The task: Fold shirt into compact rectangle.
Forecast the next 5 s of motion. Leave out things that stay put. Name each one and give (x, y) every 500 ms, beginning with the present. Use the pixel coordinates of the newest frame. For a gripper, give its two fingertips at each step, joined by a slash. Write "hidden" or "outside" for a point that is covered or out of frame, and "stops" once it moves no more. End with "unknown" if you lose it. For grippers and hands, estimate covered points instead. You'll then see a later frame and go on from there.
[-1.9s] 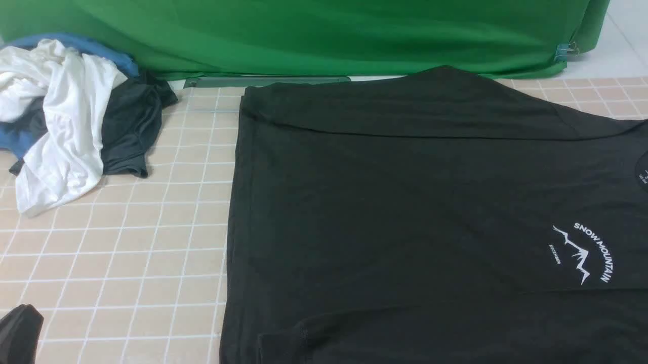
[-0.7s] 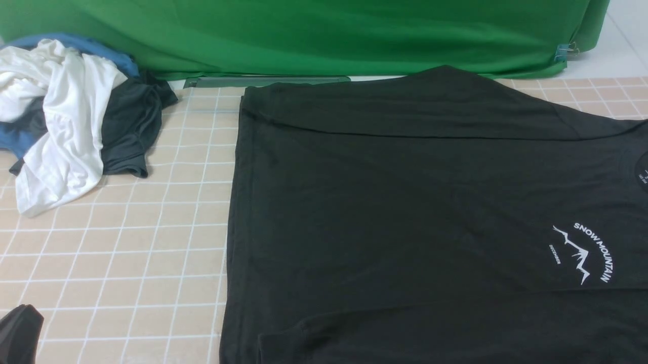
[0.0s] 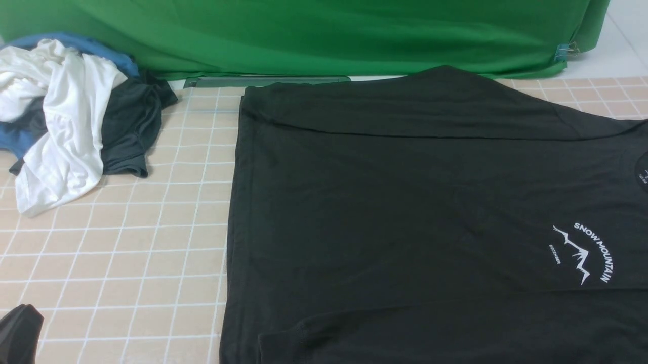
robot's left gripper: (23, 318)/(25, 317) (17, 303)/(19, 303) (31, 290)/(30, 289) outside (204, 326)/(205, 325) (251, 342)/(272, 343) (259, 331)/(297, 333) (254, 355)/(286, 359) (258, 357)/(289, 362) (289, 323)/(291, 324) (267, 194)/(270, 193)

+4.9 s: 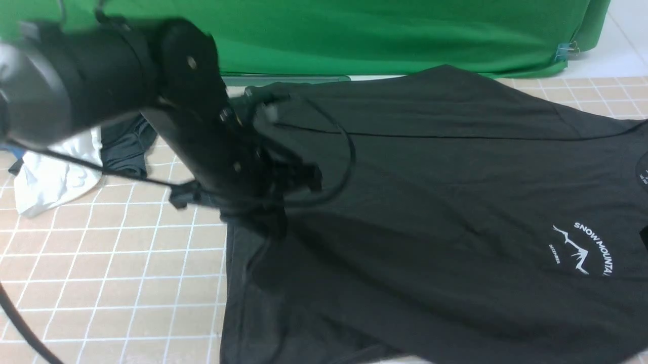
dark long-sleeve shirt: (437, 226) (428, 215) (424, 210) (423, 208) (423, 208) (423, 208) (423, 210) stops
robot's left gripper: (274, 228)/(277, 228) (269, 147)/(271, 146) (266, 159)/(268, 159) (252, 173)/(261, 170) (222, 96)/(250, 75) (262, 114)/(277, 102) (265, 104)/(267, 103) (269, 39)/(270, 38) (263, 152)/(265, 151) (255, 206)/(257, 206) (245, 133)/(247, 132)
robot's right gripper: outside outside outside outside (647, 230)/outside (642, 206)/outside (639, 197)/outside (638, 196)/outside (636, 185)/outside (635, 179)/outside (635, 179)/outside

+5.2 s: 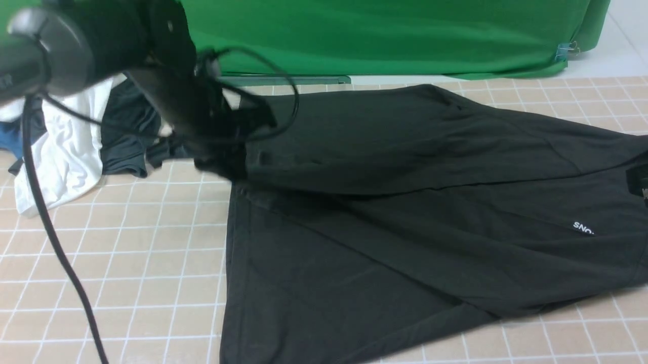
robot's left gripper: (237, 180)/(240, 179) (240, 218)/(273, 206) (245, 207)/(284, 194) (303, 228)/(316, 223) (303, 168)/(329, 157) (237, 360)/(269, 351) outside/(254, 361) outside outside outside (189, 330)/(192, 330)
robot's right gripper: (635, 179)/outside (634, 177)/outside (634, 177)/outside (634, 177)/outside (635, 180)/outside (635, 180)/outside (634, 179)/outside (634, 177)/outside (634, 175)/outside (635, 184)/outside outside

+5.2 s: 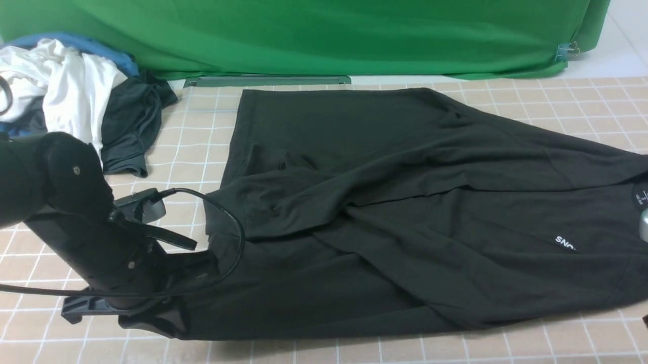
robot's left gripper: (178, 328)/(181, 327) (175, 328)/(178, 328) (177, 325)/(179, 324) (174, 326)/(177, 325) (174, 322)/(177, 321) (165, 338)/(168, 337) (180, 307)/(183, 306) (179, 303)/(181, 302) (179, 303)/(181, 302) (179, 300)/(182, 300) (181, 270)/(184, 269)
robot's right gripper: outside (590, 350)/(617, 340) (550, 317)/(568, 291) (569, 322)/(584, 299) (575, 313)/(577, 309) (619, 358)/(622, 355) (602, 318)/(605, 315) (571, 325)/(591, 303) (590, 362)/(617, 338) (605, 356)/(609, 352) (619, 317)/(622, 314)

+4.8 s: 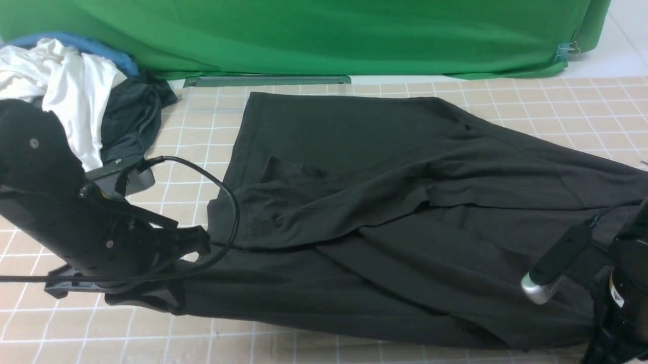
dark long-sleeve shirt: (417, 230) (417, 194) (421, 176) (423, 159) (420, 153) (418, 147) stops
robot's left gripper: (173, 300)/(176, 299) (218, 192)/(221, 191) (225, 102)/(226, 101) (234, 109)/(235, 108) (232, 100)/(234, 99) (231, 68)/(233, 67) (226, 58)/(229, 55) (205, 54)/(234, 32) (204, 103)/(206, 103) (180, 167)/(208, 159) (192, 176)/(227, 164)
robot's right gripper: (624, 346)/(626, 343) (607, 214)/(610, 212) (568, 136)/(571, 134) (546, 142)/(550, 141) (539, 126)/(552, 122) (470, 124)/(472, 124) (454, 100)/(456, 100) (466, 86)/(468, 85) (535, 76)/(537, 76) (606, 177)/(608, 177) (644, 195)/outside

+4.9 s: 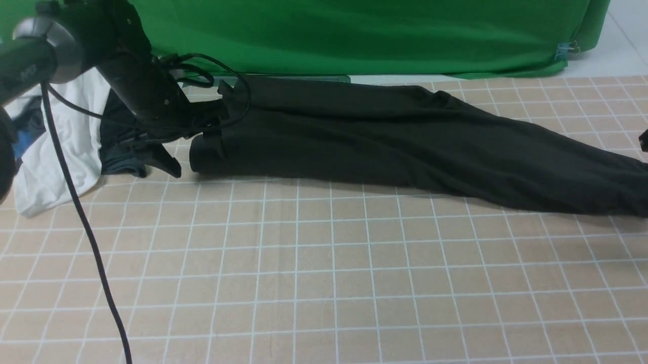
dark long-sleeve shirt: (415, 144) (415, 144) (418, 147) (427, 159) (427, 159) (427, 159) (426, 184) (412, 234) (392, 287) (388, 287) (387, 287)
robot's left gripper: (183, 170)/(222, 158) (211, 173)/(214, 172) (212, 172)/(213, 172) (186, 234)/(187, 234) (206, 161)/(225, 155) (229, 165)/(259, 155) (237, 175)/(241, 174) (185, 280)/(190, 278) (136, 357)/(144, 355) (148, 281)/(171, 274) (195, 219)/(196, 219)
robot's right gripper: outside (634, 212)/outside (630, 194)/(636, 195) outside outside outside outside outside outside outside outside

